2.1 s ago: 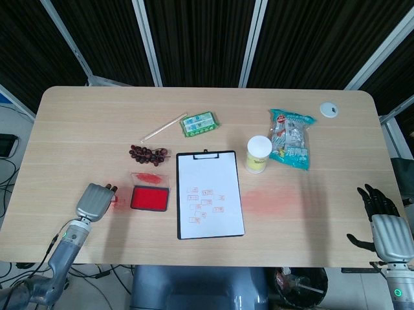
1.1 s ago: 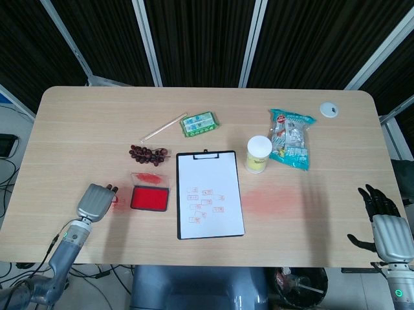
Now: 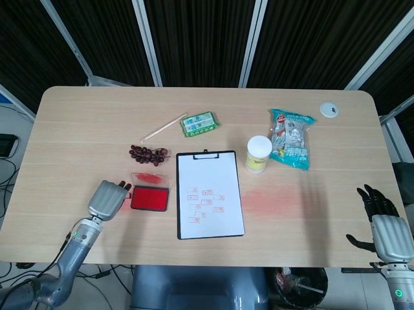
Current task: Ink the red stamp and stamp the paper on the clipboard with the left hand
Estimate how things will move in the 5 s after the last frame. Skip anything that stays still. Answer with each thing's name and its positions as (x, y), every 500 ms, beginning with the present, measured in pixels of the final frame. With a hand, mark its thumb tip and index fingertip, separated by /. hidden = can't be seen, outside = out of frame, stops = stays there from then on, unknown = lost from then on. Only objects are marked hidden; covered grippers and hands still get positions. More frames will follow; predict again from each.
left robot hand: (122, 195)/(129, 187) (152, 193)/(159, 185) (153, 196)/(160, 189) (149, 197)/(155, 189) (149, 198)/(154, 191) (149, 198)/(154, 191) (149, 198)/(154, 191) (149, 196)/(156, 189) (148, 198)/(154, 191) stops

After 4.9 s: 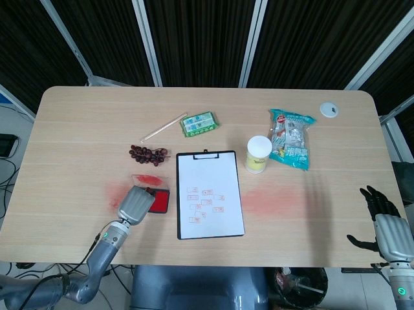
left robot hand: (148, 200)/(154, 193) (159, 198)/(166, 190) (179, 205)/(188, 198) (193, 218)/(203, 213) (194, 225)/(204, 222) (190, 225)/(200, 222) (190, 226)/(199, 223) stops

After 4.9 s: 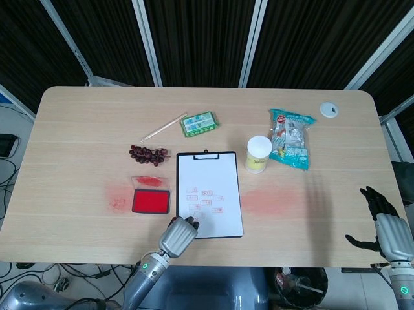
left robot hand: (188, 227)/(197, 225) (188, 227)/(197, 224) (189, 224)/(198, 221) (180, 218)/(189, 213) (142, 205)/(151, 197) (116, 197)/(124, 188) (115, 198)/(123, 189) (119, 201)/(126, 192) stops

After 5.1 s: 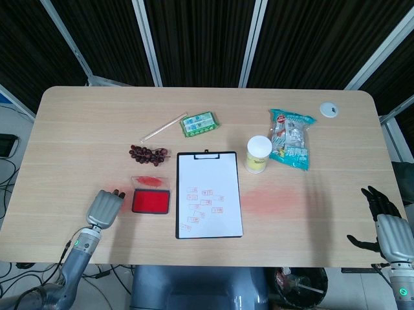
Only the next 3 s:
left robot hand: (116, 202)/(124, 194) (116, 202)/(123, 194) (116, 202)/(123, 194) (115, 201)/(123, 193) (113, 200)/(121, 191) (111, 199)/(120, 187) (109, 198)/(119, 183)

